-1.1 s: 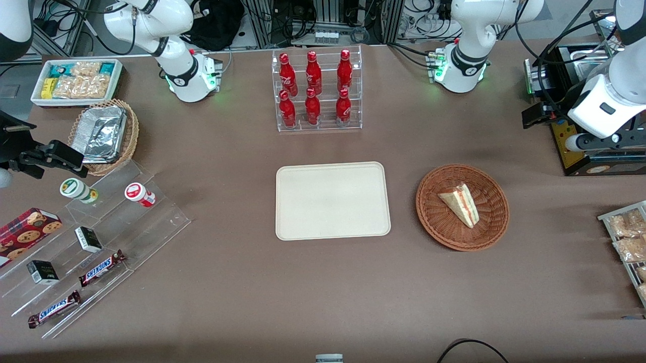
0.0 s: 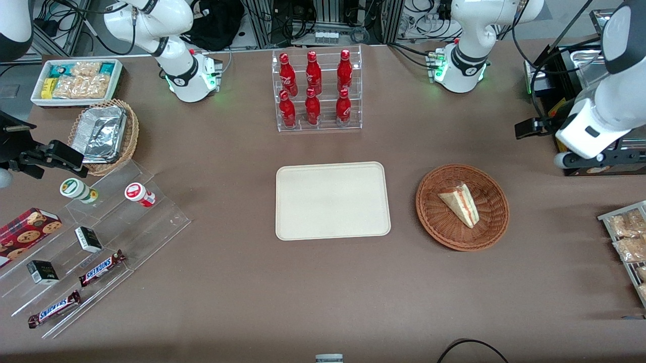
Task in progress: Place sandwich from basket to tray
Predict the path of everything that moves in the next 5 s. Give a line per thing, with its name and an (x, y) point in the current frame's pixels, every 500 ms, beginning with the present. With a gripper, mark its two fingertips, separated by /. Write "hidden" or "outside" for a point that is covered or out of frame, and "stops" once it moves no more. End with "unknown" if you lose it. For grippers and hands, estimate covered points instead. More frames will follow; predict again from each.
wedge sandwich: (460, 204) (460, 204) (460, 204) (460, 204) (460, 204) (460, 204) (460, 204) (460, 205) (460, 207) (464, 204) (438, 202)
gripper: (519, 136)/(558, 132) (506, 164)/(542, 161) (495, 179)/(529, 177) (482, 191)/(513, 188) (472, 191)/(502, 187) (453, 196)/(476, 183) (456, 201)/(475, 183) (452, 203)/(471, 185) (453, 201)/(463, 191) (462, 196)/(466, 192) (435, 188)/(439, 186)

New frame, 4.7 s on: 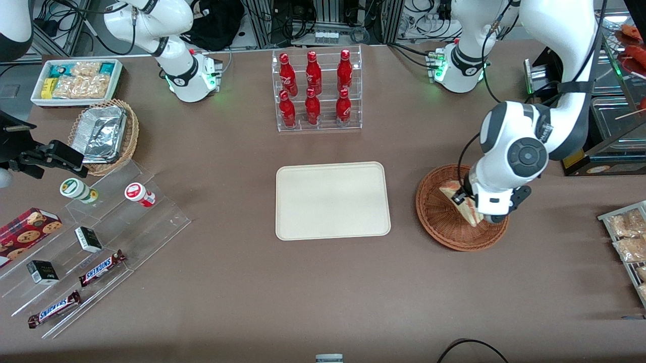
wedge sandwich: (462, 202) (424, 203) (374, 205) (344, 199) (336, 198) stops
gripper: (459, 194)/(464, 190) (419, 189)/(424, 187) (375, 192)/(379, 191) (343, 187)/(347, 186) (333, 185)/(337, 184) (329, 188)/(336, 187) (316, 192)/(341, 186) (333, 179)/(363, 173) (368, 190)/(398, 182) (421, 189)/(454, 185) (452, 173)/(486, 170)

